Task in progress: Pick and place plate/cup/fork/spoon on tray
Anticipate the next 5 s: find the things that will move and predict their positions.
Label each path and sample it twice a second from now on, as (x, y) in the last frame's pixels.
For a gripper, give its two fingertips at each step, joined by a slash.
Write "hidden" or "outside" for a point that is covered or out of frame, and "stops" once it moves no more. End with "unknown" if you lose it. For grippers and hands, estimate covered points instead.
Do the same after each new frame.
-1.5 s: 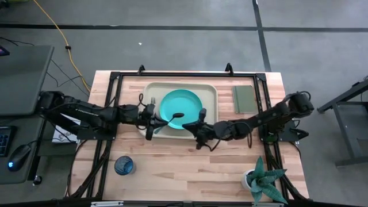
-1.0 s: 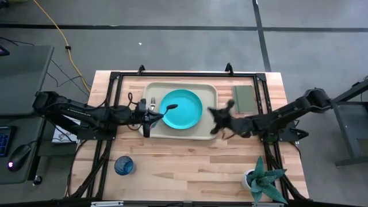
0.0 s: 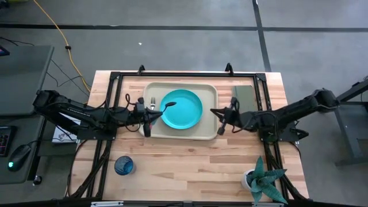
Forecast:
spoon with teal handle: (162, 113) (155, 112) (149, 110) (144, 109) (146, 112) stops
robot's left gripper: (163, 113)/(163, 113) (158, 107)/(158, 107) (149, 108)/(149, 108) (144, 111)/(144, 111) (147, 114)/(147, 114) (147, 114)/(147, 114) (145, 113)/(147, 114) (147, 111)/(150, 113) (152, 102)/(155, 105) (155, 130)/(153, 138) (143, 155)/(138, 166)

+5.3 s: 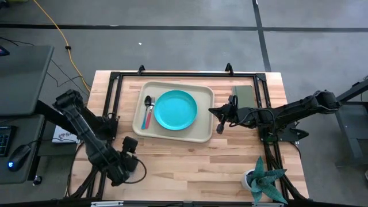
blue translucent cup: hidden hidden hidden hidden (156, 133) (189, 97) (200, 98) stops
robot's left gripper: (135, 154)/(129, 164) (132, 153)/(127, 163) (131, 152)/(126, 162) (130, 156)/(130, 156) (151, 126)/(151, 126) (184, 89)/(184, 89) (199, 89)/(199, 89) (198, 91)/(198, 91) (197, 93)/(197, 93) (197, 93)/(198, 94) (197, 90)/(198, 93)
robot's right gripper: (208, 110)/(208, 110) (208, 111)/(208, 111) (208, 112)/(208, 112) (207, 112)/(207, 112) (206, 116)/(206, 116) (212, 127)/(212, 127) stops

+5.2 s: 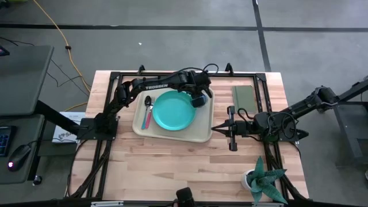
blue translucent cup: (199, 99) (205, 96) stops
robot's left gripper: (198, 89)/(199, 93) (204, 85)/(206, 90) (202, 78)/(203, 83) (198, 74)/(200, 81) (177, 86)/(178, 92) (164, 113)/(164, 120) (150, 112)/(149, 118) (146, 120)/(145, 126) (144, 124)/(143, 126) (145, 126)/(145, 126) (145, 128)/(145, 128)
robot's right gripper: (211, 129)/(211, 129) (211, 129)/(211, 129) (211, 129)/(211, 129) (211, 129)/(211, 129) (211, 129)/(211, 129) (211, 129)/(211, 129) (211, 129)/(211, 129) (211, 126)/(211, 126) (220, 129)/(220, 129) (221, 127)/(221, 126) (226, 123)/(226, 123)

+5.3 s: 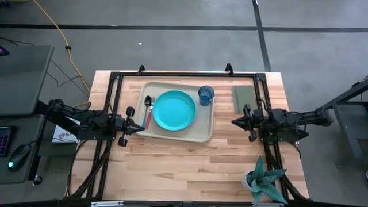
robot's left gripper: (145, 130)/(145, 130) (146, 123)/(146, 123) (145, 122)/(145, 122) (143, 114)/(143, 114) stops

